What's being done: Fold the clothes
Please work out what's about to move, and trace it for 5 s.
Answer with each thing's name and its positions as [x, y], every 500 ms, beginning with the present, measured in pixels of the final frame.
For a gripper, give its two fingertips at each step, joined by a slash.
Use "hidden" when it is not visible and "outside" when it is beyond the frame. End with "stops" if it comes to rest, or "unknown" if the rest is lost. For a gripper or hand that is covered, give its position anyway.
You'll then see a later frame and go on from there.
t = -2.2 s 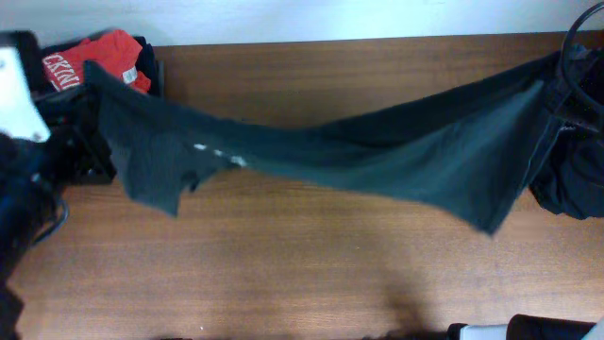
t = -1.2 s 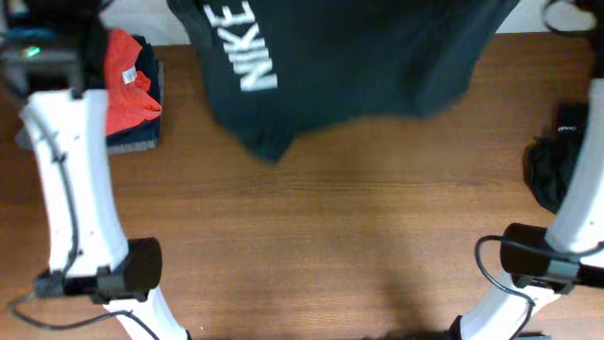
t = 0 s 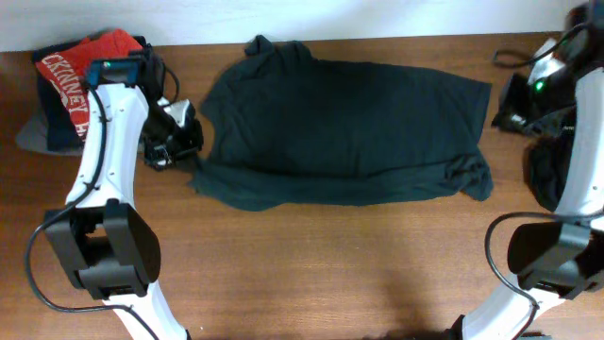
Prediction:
robot's left gripper: [199, 174]/[203, 172] [205, 196]/[235, 189] [205, 205]/[235, 196] [208, 205]/[236, 195] [195, 192]/[224, 182] [201, 183]/[227, 176] [211, 186]/[222, 184] [215, 194]/[215, 194] [202, 198]/[207, 197] [172, 213]/[214, 206] [185, 239]/[217, 236]
robot's right gripper: [490, 128]/[498, 133] [477, 134]/[510, 149] [477, 135]/[510, 150] [478, 139]/[513, 155] [478, 138]/[513, 154] [478, 138]/[513, 153] [478, 138]/[513, 154] [478, 139]/[512, 154] [494, 142]/[532, 158] [476, 181]/[515, 198] [471, 171]/[508, 188]

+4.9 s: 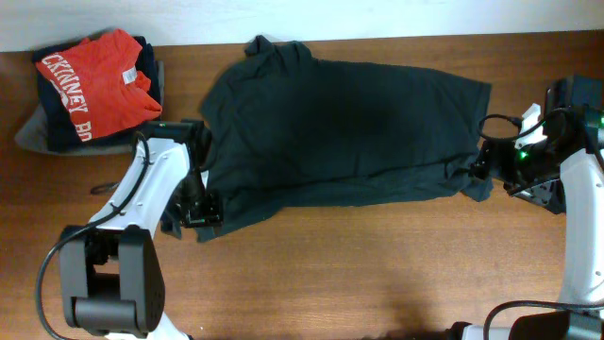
robot's left gripper: [183, 238]/[215, 234] [190, 225]/[220, 221] [184, 228]/[212, 221] [202, 233]/[224, 226] [209, 234]/[215, 233] [202, 223]/[207, 222] stops
robot's right gripper: [471, 173]/[508, 189] [468, 174]/[505, 191] [468, 174]/[504, 191] [468, 174]/[504, 191] [470, 174]/[507, 191] [462, 181]/[497, 198] [455, 169]/[486, 185] [458, 161]/[484, 176] [458, 171]/[472, 179] [461, 171]/[478, 182] [465, 173]/[476, 181]

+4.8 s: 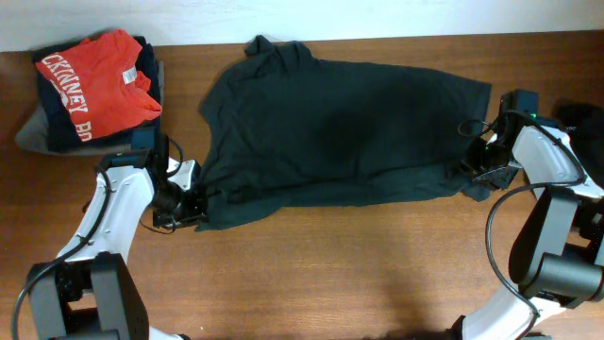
dark green Nike T-shirt: [333, 134] [333, 134] [334, 135] [336, 139] [337, 140] [337, 140] [337, 140] [337, 140] [337, 140] [341, 143] [353, 152]
robot's left gripper: [201, 222]/[207, 220] [204, 221]/[205, 221] [199, 218]/[199, 218] [192, 228]/[192, 228] [190, 229]/[190, 229] [190, 229]/[190, 229] [190, 229]/[190, 229] [190, 229]/[190, 229] [189, 228]/[189, 228] [187, 219]/[187, 219] [187, 216]/[187, 216]
robot's right gripper: [464, 171]/[479, 180] [470, 177]/[470, 178] [481, 172]/[481, 172] [478, 180]/[505, 195] [474, 151]/[502, 168] [437, 152]/[462, 164] [444, 156]/[465, 169] [446, 165]/[459, 173] [458, 174]/[458, 174] [471, 171]/[471, 171] [493, 170]/[496, 171]

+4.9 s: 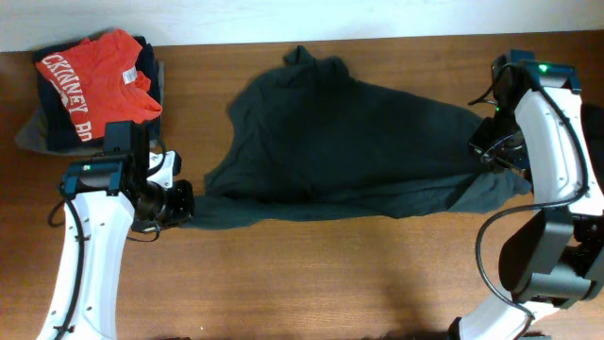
dark green Nike T-shirt: [353, 151] [353, 156] [353, 156] [362, 162] [367, 169] [367, 170] [361, 169] [360, 168] [364, 165] stops
robot's left gripper: [187, 216]/[187, 216] [187, 216]/[187, 216] [187, 216]/[187, 216] [187, 213]/[187, 213] [187, 211]/[187, 211] [180, 215]/[180, 215] [171, 183]/[171, 183] [193, 182]/[193, 182] [228, 159]/[228, 159] [227, 130]/[227, 130] [226, 124]/[232, 124]
robot's right gripper: [493, 170]/[495, 171] [487, 191]/[492, 193] [491, 201]/[491, 201] [500, 244]/[500, 244] [503, 273]/[503, 274] [503, 275]/[503, 275] [501, 246]/[501, 247] [510, 222]/[510, 222] [540, 230]/[540, 230] [528, 238]/[528, 238] [518, 245]/[518, 246]

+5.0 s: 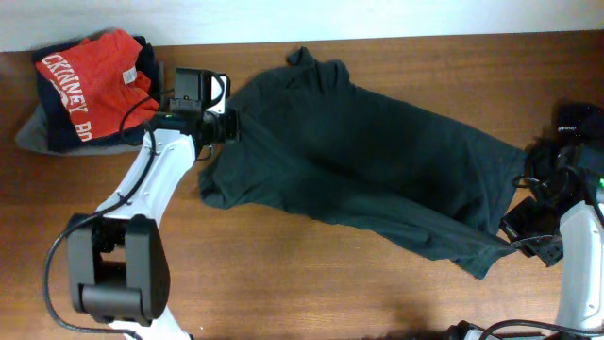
dark green Nike T-shirt: [361, 162] [361, 162] [361, 162] [361, 162] [361, 162] [361, 162] [349, 160] [336, 158] [327, 157] stops
robot's left gripper: [226, 124]/[232, 124] [220, 126]/[239, 125] [235, 100]/[245, 100] [254, 111]/[254, 111] [255, 123]/[255, 123] [247, 123]/[247, 123] [230, 124]/[230, 124] [200, 131]/[200, 131] [197, 149]/[197, 149] [200, 180]/[200, 180] [219, 189]/[219, 189]
robot's right gripper: [518, 245]/[518, 246] [512, 217]/[547, 258] [506, 193]/[523, 209] [493, 213]/[494, 213] [477, 209]/[477, 209] [478, 208]/[479, 208] [478, 216]/[478, 216] [482, 202]/[482, 202] [476, 180]/[476, 181] [483, 160]/[483, 160] [496, 141]/[496, 141]

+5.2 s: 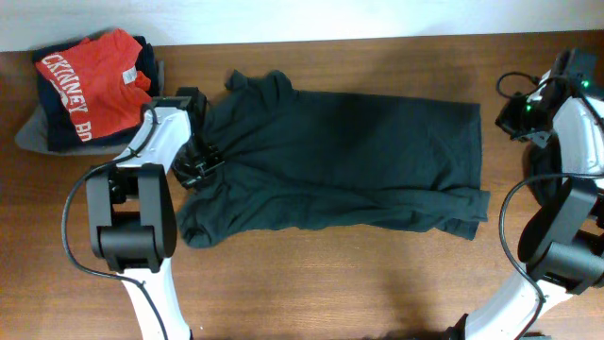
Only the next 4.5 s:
robot's left gripper: [207, 184]/[207, 184] [192, 162]/[192, 162] [221, 144]/[221, 144] [224, 146]/[224, 146] [225, 139]/[225, 139] [227, 131]/[227, 131] [230, 142]/[230, 142] [224, 134]/[224, 134] [199, 121]/[199, 121] [177, 101]/[194, 100]
robot's right gripper: [504, 128]/[504, 128] [464, 147]/[465, 147] [450, 155]/[450, 155] [454, 160]/[454, 160] [463, 144]/[463, 145] [474, 143]/[476, 144] [483, 116]/[484, 116] [479, 125]/[479, 125] [477, 134]/[477, 134] [483, 136]/[483, 136]

